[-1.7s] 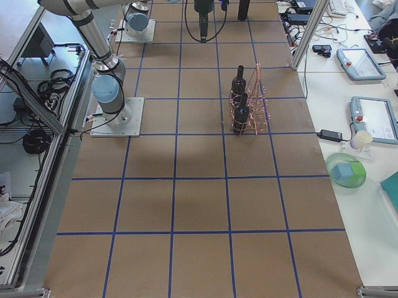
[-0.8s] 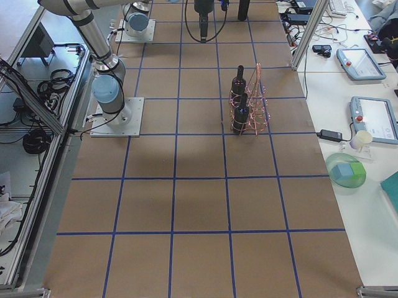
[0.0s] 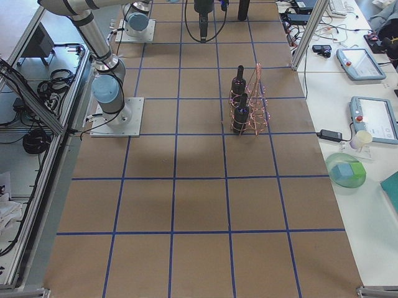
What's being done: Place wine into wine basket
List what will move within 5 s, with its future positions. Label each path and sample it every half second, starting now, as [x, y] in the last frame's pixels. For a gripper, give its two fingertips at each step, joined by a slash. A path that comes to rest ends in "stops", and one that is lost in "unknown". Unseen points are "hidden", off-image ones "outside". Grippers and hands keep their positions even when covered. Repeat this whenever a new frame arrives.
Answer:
dark wine bottle: [244, 7] [244, 7] [244, 7] [243, 7] [242, 8] [235, 17] [227, 26] [222, 34] [218, 42] [214, 49] [213, 50]
robot's left gripper: outside outside outside outside outside outside [233, 8]/[234, 10] [223, 21]/[224, 23] [220, 28]/[220, 31] [219, 32]/[219, 35] [219, 33]/[219, 36]

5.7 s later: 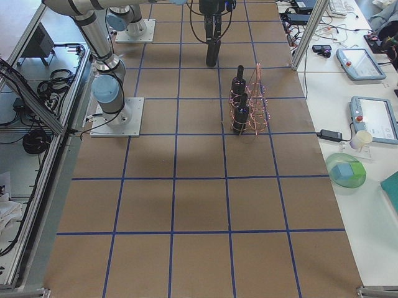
robot's left gripper: [219, 34]/[219, 36] [218, 31]/[218, 37] [216, 23]/[217, 31] outside/[220, 5] outside outside outside stops
robot's right gripper: [208, 32]/[209, 44] [209, 32]/[209, 44] [210, 29]/[211, 41] [214, 24]/[214, 35] [215, 23]/[214, 33] [216, 23]/[215, 32] [218, 28]/[217, 37] [215, 30]/[215, 38] [214, 32]/[214, 36] stops

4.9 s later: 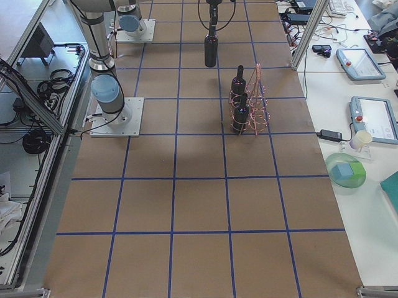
dark wine bottle: [211, 49] [210, 66] [223, 74] [238, 80] [240, 83] [241, 86] [241, 89] [241, 93] [240, 99] stops
robot's right gripper: [213, 28]/[213, 31] [213, 43]/[214, 48] [223, 51]/[225, 56] [240, 54]/[243, 58] [246, 59]/[250, 63] [243, 63]/[246, 68] [244, 64]/[247, 68] [243, 69]/[246, 73] [242, 75]/[245, 80] [240, 72]/[246, 81] [233, 58]/[240, 70]

